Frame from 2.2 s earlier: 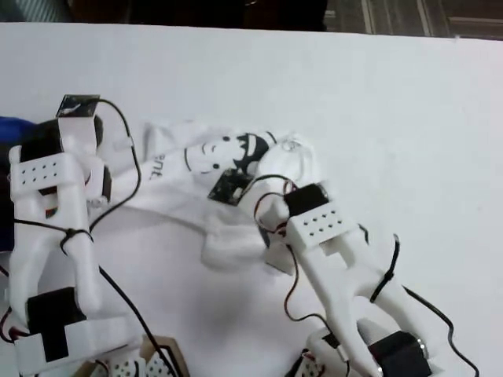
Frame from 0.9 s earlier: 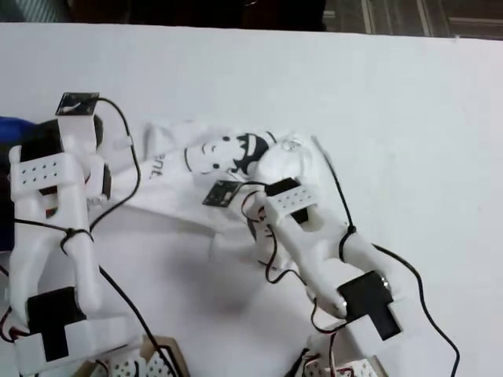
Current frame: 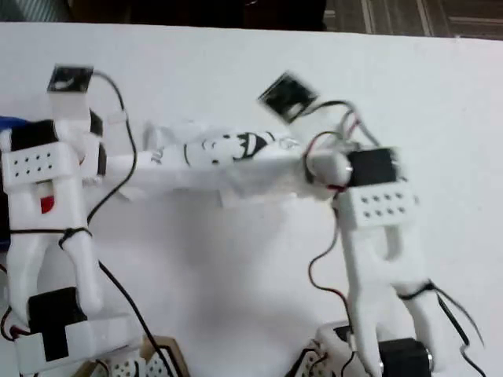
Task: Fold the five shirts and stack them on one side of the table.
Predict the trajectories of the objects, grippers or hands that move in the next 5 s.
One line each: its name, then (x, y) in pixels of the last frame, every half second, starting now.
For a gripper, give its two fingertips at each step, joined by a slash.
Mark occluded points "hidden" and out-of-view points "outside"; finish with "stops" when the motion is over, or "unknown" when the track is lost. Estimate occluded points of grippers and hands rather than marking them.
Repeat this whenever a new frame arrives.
white printed T-shirt: (219, 167) (236, 139) (271, 158) (283, 168) (283, 210) (279, 231) (268, 203) (269, 192) (271, 196) stops
left gripper: (83, 174)/(91, 174) (73, 117)/(84, 117) (66, 115)/(82, 122) (58, 125)/(78, 133) (48, 160)/(69, 166) (56, 174)/(75, 179) (105, 144)/(115, 145) (143, 115)/(151, 116) (155, 125)/(163, 126) (157, 132)/(166, 133) (141, 141)/(161, 144)
right gripper: (309, 174)/(317, 167) (362, 101)/(374, 92) (435, 73)/(453, 56) (458, 100)/(480, 80) (467, 161)/(494, 139) (446, 176)/(470, 157) (358, 117)/(369, 109) (357, 93)/(365, 88) (341, 107)/(349, 103) (336, 112)/(343, 108) (345, 108)/(352, 104)

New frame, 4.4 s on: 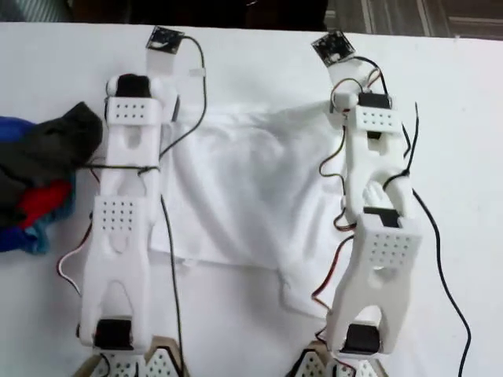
left gripper: (160, 130)/(167, 131) (145, 140)/(162, 142) (132, 156)/(160, 160) (133, 203)/(168, 210) (141, 248)/(174, 256) (139, 253)/(172, 267) (143, 250)/(170, 260) (147, 252)/(160, 258) (151, 248)/(158, 251) (155, 238)/(162, 241) (156, 228)/(163, 231)
right gripper: (334, 112)/(341, 108) (343, 108)/(350, 104) (350, 105)/(357, 101) (353, 104)/(360, 100) (356, 101)/(363, 97) (357, 99)/(364, 95) (357, 99)/(364, 95) (357, 99)/(367, 94) (360, 124)/(380, 115) (345, 199)/(372, 186) (321, 270)/(346, 258)

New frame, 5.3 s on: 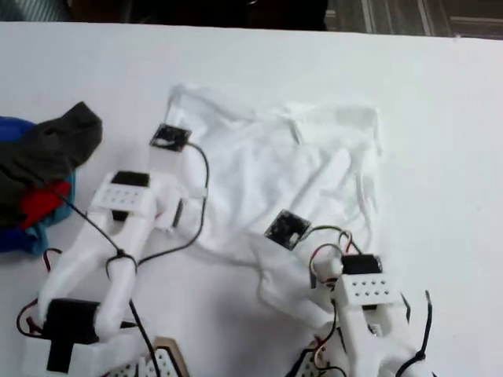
white printed T-shirt: (272, 197) (273, 191) (272, 174) (272, 171) (272, 171) (272, 170) (272, 170) (272, 168) (273, 160) (278, 143) (274, 129)
left gripper: (156, 225)/(163, 227) (156, 213)/(163, 215) (156, 210)/(163, 212) (156, 210)/(163, 212) (156, 210)/(163, 212) (156, 211)/(163, 214) (156, 211)/(163, 214) (155, 209)/(162, 211) (154, 197)/(161, 199) (144, 160)/(154, 162) (124, 130)/(135, 132)
right gripper: (314, 289)/(337, 279) (316, 248)/(336, 242) (333, 191)/(352, 186) (341, 187)/(362, 182) (338, 216)/(360, 210) (336, 225)/(356, 220) (335, 229)/(348, 225) (343, 221)/(350, 218) (362, 200)/(370, 197) (386, 158)/(396, 152) (400, 105)/(415, 96)

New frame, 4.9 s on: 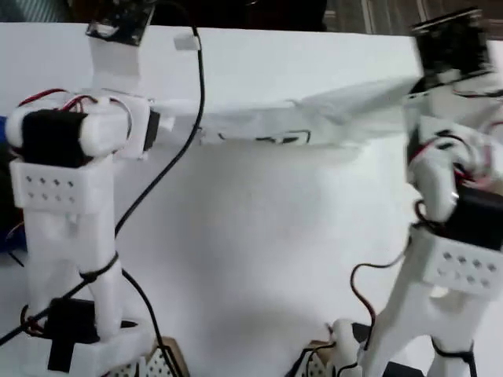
white printed T-shirt: (284, 123) (233, 157) (182, 191) (181, 190) (179, 189) (224, 174) (260, 162) (265, 161) stops
left gripper: (128, 128)/(139, 130) (106, 137)/(117, 138) (83, 145)/(94, 145) (79, 149)/(90, 149) (75, 152)/(86, 152) (107, 169)/(117, 169) (132, 181)/(141, 182) (134, 177)/(142, 179) stops
right gripper: (413, 97)/(428, 89) (346, 138)/(364, 126) (279, 180)/(301, 164) (237, 184)/(252, 173) (194, 188)/(203, 182) (274, 145)/(281, 140) (336, 111)/(343, 107) (333, 115)/(342, 111) (338, 111)/(356, 106) (319, 139)/(341, 132) (268, 190)/(289, 183)

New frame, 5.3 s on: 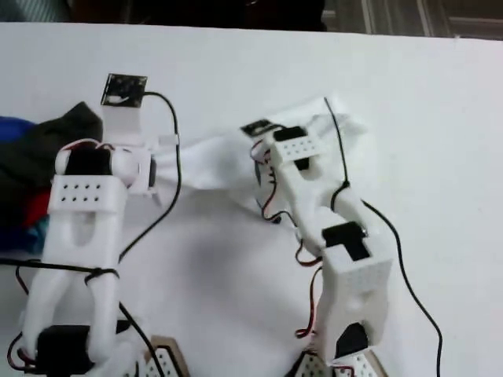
white printed T-shirt: (266, 161) (266, 159) (268, 157) (265, 152) (255, 140) (272, 156) (276, 188) (280, 220) (283, 247) (263, 228) (257, 197)
left gripper: (134, 177)/(142, 178) (134, 177)/(142, 178) (134, 173)/(143, 174) (130, 164)/(140, 165) (111, 133)/(123, 135) (97, 111)/(112, 114) (90, 129)/(108, 135) (84, 147)/(103, 156) (77, 164)/(98, 175) (98, 148)/(115, 152) (124, 110)/(135, 112)
right gripper: (262, 198)/(281, 192) (270, 185)/(277, 181) (315, 162)/(323, 159) (357, 138)/(367, 134) (391, 112)/(406, 105) (419, 120)/(440, 108) (434, 161)/(460, 150) (449, 202)/(481, 191) (461, 235)/(497, 225) (413, 148)/(439, 137) (372, 115)/(386, 107)

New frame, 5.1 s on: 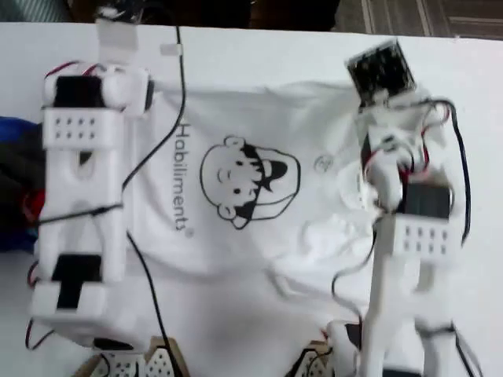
white printed T-shirt: (256, 191) (259, 187) (260, 188) (258, 196) (257, 203) (257, 211) (258, 215) stops
left gripper: (129, 102)/(139, 104) (150, 105)/(159, 107) (161, 115)/(169, 117) (155, 136)/(163, 138) (148, 158)/(155, 159) (139, 198)/(147, 200) (135, 227)/(143, 229) (134, 231)/(147, 237) (126, 218)/(151, 230) (132, 184)/(152, 192) (152, 163)/(161, 166)
right gripper: (365, 112)/(376, 104) (361, 104)/(370, 99) (356, 108)/(364, 104) (350, 131)/(358, 127) (339, 162)/(347, 158) (341, 213)/(349, 209) (345, 247)/(353, 243) (342, 257)/(352, 251) (345, 252)/(362, 242) (352, 220)/(373, 207) (354, 189)/(375, 176)

